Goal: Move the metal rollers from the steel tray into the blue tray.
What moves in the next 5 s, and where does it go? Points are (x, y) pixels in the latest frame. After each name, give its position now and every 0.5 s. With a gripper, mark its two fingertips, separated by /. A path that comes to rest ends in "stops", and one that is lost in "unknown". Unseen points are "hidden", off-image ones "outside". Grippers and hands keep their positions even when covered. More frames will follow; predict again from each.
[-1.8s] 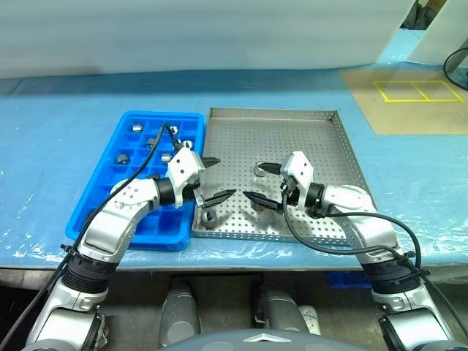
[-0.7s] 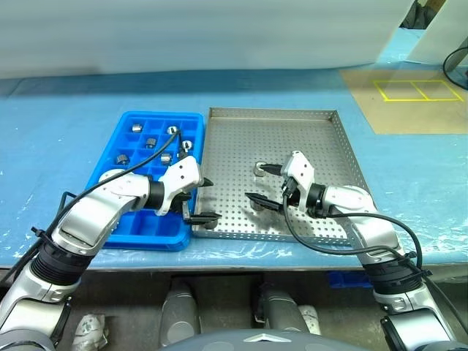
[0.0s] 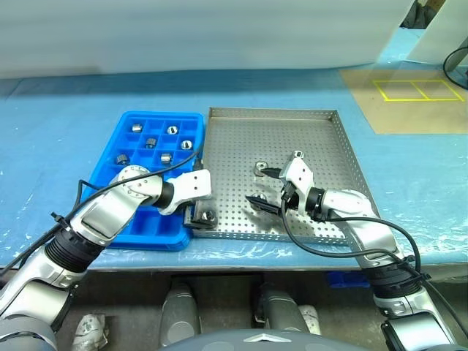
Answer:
metal roller: (209, 219) (208, 218) (207, 218) (209, 208) (199, 181) (168, 162) (132, 174) (133, 175) hidden (118, 190) (108, 197)
metal roller: (258, 202) (257, 202) (257, 203) (259, 203) (261, 204) (267, 204) (282, 208) (283, 207) (281, 207) (274, 205) (262, 203)
metal roller: (261, 169) (260, 169) (260, 170) (262, 170) (263, 170) hidden hidden hidden hidden (273, 171) (264, 169)
metal roller: (298, 156) (296, 157) (295, 158) (298, 159) (300, 159) (308, 160) (329, 167) (331, 168) (328, 167) (318, 163) (301, 158)
metal roller: hidden hidden hidden (306, 181) hidden hidden (337, 195) hidden hidden hidden (300, 179)
metal roller: hidden hidden hidden hidden hidden hidden hidden hidden hidden (330, 216) (320, 210)
left gripper: (208, 199)/(214, 224) (208, 205)/(211, 226) (209, 211)/(208, 227) (214, 201)/(217, 214) (202, 174)/(209, 183) (165, 155)/(177, 159) (127, 169)/(140, 170) (128, 170)/(141, 171) (135, 155)/(157, 156) (184, 139)/(209, 147) (238, 156)/(253, 176)
right gripper: (260, 170)/(245, 196) (259, 170)/(244, 196) (259, 170)/(244, 195) (256, 168)/(240, 194) (245, 165)/(232, 193) (228, 164)/(220, 193) (213, 166)/(211, 197) (214, 167)/(213, 199) (219, 167)/(216, 198) (242, 166)/(234, 194) (276, 168)/(260, 192)

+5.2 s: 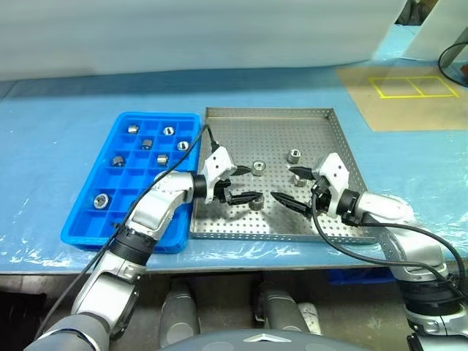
metal roller: (101, 201) (95, 206) (91, 209) (96, 205) (102, 199) (109, 195) (115, 191) (121, 186) (109, 194) (98, 202) (88, 209)
metal roller: (256, 202) (252, 200) (250, 202) (222, 181) (187, 155) (175, 160) (162, 165) hidden hidden hidden (117, 186)
metal roller: (258, 168) (253, 167) (250, 167) (255, 168) (260, 169) hidden hidden hidden hidden hidden (248, 167)
metal roller: (294, 156) (287, 155) (284, 154) hidden hidden hidden hidden (316, 163) (304, 159) (292, 156) (282, 154)
metal roller: (300, 179) (295, 177) (292, 176) hidden hidden hidden hidden hidden hidden hidden (290, 175)
metal roller: (314, 207) (310, 204) (307, 203) (311, 205) (316, 209) (321, 212) (325, 215) (330, 217) (321, 212) (313, 207) (306, 203)
left gripper: (252, 170)/(263, 195) (260, 185)/(266, 210) (258, 195)/(264, 211) (226, 174)/(235, 185) (186, 148)/(199, 152) (171, 152)/(188, 156) (155, 157)/(176, 160) (143, 155)/(171, 156) (184, 153)/(208, 161) (225, 151)/(245, 165) (250, 156)/(266, 173)
right gripper: (288, 169)/(271, 192) (298, 176)/(278, 198) (302, 178)/(280, 200) (281, 171)/(263, 195) (254, 163)/(241, 189) (249, 165)/(238, 191) (244, 166)/(234, 193) (241, 167)/(233, 195) (264, 173)/(250, 198) (287, 179)/(268, 201) (306, 183)/(282, 203)

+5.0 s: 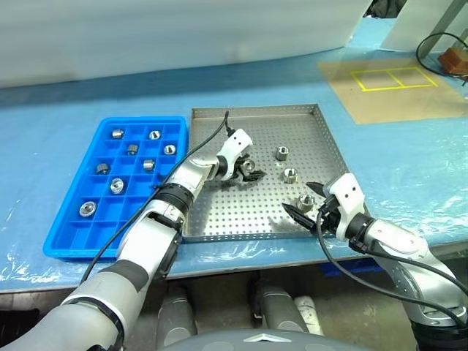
metal roller: (88, 209) (85, 212) (86, 211) (99, 202) (108, 195) hidden (119, 189) (124, 186) (118, 188) (106, 196) (105, 196)
metal roller: (117, 186) (114, 188) (116, 187) (128, 180) (137, 175) (146, 173) (148, 171) (153, 170) (148, 170) (134, 176) (133, 176)
metal roller: (248, 167) (246, 165) (236, 156) (208, 153) (174, 153) (142, 188) (127, 215) (135, 215) hidden hidden (115, 220)
metal roller: (282, 154) (279, 153) (282, 154) (293, 156) (303, 159) (311, 162) (314, 162) (320, 164) hidden (300, 156) (300, 155)
metal roller: (290, 175) (287, 175) (289, 176) hidden hidden hidden hidden hidden (316, 185) (305, 180) (304, 179)
metal roller: (306, 203) (303, 201) (305, 203) (313, 209) (322, 213) (327, 216) hidden hidden (330, 215) (319, 209) (318, 208)
left gripper: (250, 156)/(266, 173) (250, 160)/(258, 170) (240, 150)/(251, 158) (208, 147)/(221, 149) (172, 146)/(186, 146) (137, 181)/(152, 182) (123, 208)/(138, 208) (121, 192)/(150, 192) (184, 146)/(215, 158) (221, 139)/(245, 160) (233, 152)/(252, 177)
right gripper: (306, 183)/(282, 203) (307, 184)/(283, 203) (290, 172)/(269, 194) (263, 167)/(249, 192) (249, 167)/(238, 194) (239, 173)/(230, 200) (229, 170)/(222, 199) (225, 170)/(219, 198) (271, 135)/(253, 154) (301, 141)/(279, 154) (300, 142)/(283, 155)

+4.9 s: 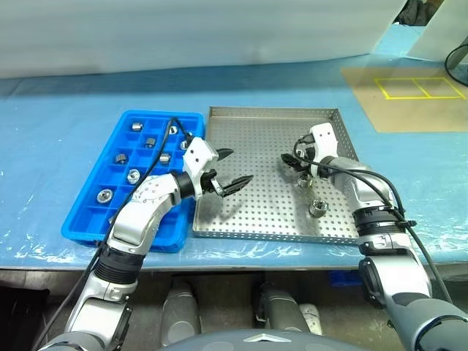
metal roller: (105, 196) (105, 196) (106, 195) (118, 188) (130, 181) (136, 178) (140, 177) (131, 181) (108, 194) (100, 199) (99, 200)
metal roller: (133, 176) (133, 176) (135, 176) (146, 171) (158, 166) (165, 163) (168, 162) (160, 165) (136, 175) (129, 179) (128, 179)
metal roller: (300, 156) (300, 154) (256, 141) (219, 147) (189, 162) (181, 178) (176, 188) (177, 192) hidden hidden hidden
metal roller: (304, 179) (304, 178) (305, 180) (318, 185) (332, 191) (337, 194) (340, 195) (333, 191) (309, 181) (301, 179) (303, 177)
metal roller: (318, 208) (318, 208) (319, 209) hidden (343, 222) (347, 225) (350, 227) hidden (316, 207) (313, 206) (312, 205)
left gripper: (234, 151)/(254, 175) (227, 157)/(246, 181) (204, 159)/(228, 176) (177, 177)/(207, 188) (157, 194)/(191, 200) (153, 196)/(187, 203) (160, 190)/(192, 199) (188, 168)/(216, 184) (225, 161)/(246, 184) (237, 162)/(254, 187) (236, 164)/(253, 189)
right gripper: (301, 141)/(281, 155) (297, 146)/(290, 157) (251, 133)/(241, 144) (212, 140)/(205, 153) (182, 155)/(178, 171) (175, 171)/(172, 187) (179, 164)/(171, 188) (227, 144)/(213, 165) (296, 158)/(276, 173) (308, 167)/(290, 181) (302, 170)/(290, 183)

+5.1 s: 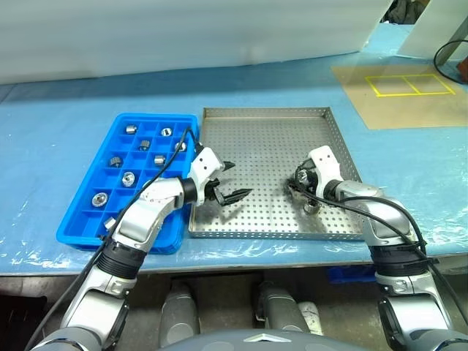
metal roller: (99, 200) (99, 200) (118, 188) (134, 179) (139, 177) (135, 179) (107, 195) (100, 200) (98, 201) (117, 189) (139, 178)
metal roller: (128, 179) (128, 179) (146, 170) (163, 164) (167, 162) (161, 164) (136, 175) (128, 179) (127, 180) (145, 171) (167, 163)
metal roller: (110, 224) (110, 224) (123, 214) hidden hidden (142, 203) hidden hidden hidden hidden hidden
metal roller: hidden hidden (161, 198) (175, 193) (180, 191) hidden hidden hidden hidden hidden (180, 191)
metal roller: (303, 177) (274, 152) (224, 147) (197, 156) (207, 166) (204, 173) (180, 178) (173, 180) (171, 180) hidden hidden
metal roller: (312, 205) (312, 205) hidden hidden hidden hidden (319, 209) (301, 191) (285, 171) (240, 164) (205, 175)
left gripper: (235, 165)/(253, 189) (225, 164)/(244, 189) (196, 175)/(222, 193) (174, 184)/(204, 198) (176, 184)/(207, 198) (196, 170)/(223, 187) (228, 167)/(246, 192) (229, 170)/(246, 194) (225, 170)/(242, 194) (200, 180)/(223, 201) (178, 192)/(206, 208)
right gripper: (301, 170)/(290, 183) (275, 146)/(264, 156) (221, 141)/(213, 152) (193, 150)/(189, 164) (205, 158)/(200, 173) (231, 139)/(219, 156) (298, 166)/(282, 181) (297, 168)/(283, 181) (284, 162)/(274, 174) (239, 157)/(233, 171) (204, 168)/(200, 184)

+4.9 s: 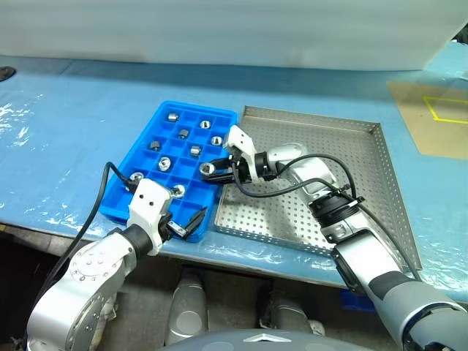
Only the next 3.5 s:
metal roller: (137, 178) (147, 174) (146, 174) (146, 174) (146, 175) (137, 178) (120, 186) (108, 194)
metal roller: (165, 164) (175, 161) (174, 161) (174, 161) (173, 161) hidden hidden (134, 175)
metal roller: (178, 192) (187, 189) (186, 189) (186, 189) (186, 189) (178, 191) hidden hidden
metal roller: (207, 170) (198, 197) (193, 203) (191, 208) (193, 214) (190, 217) (179, 220) (169, 225)
left gripper: (179, 191)/(207, 207) (174, 195)/(204, 213) (172, 193)/(202, 213) (172, 195)/(201, 216) (173, 192)/(202, 213) (189, 176)/(216, 196) (204, 160)/(227, 182) (212, 152)/(234, 174)
right gripper: (205, 163)/(201, 178) (198, 189)/(195, 207) (193, 195)/(192, 214) (191, 199)/(190, 217) (190, 194)/(190, 223) (219, 155)/(210, 181) (253, 144)/(235, 166) (277, 145)/(255, 165)

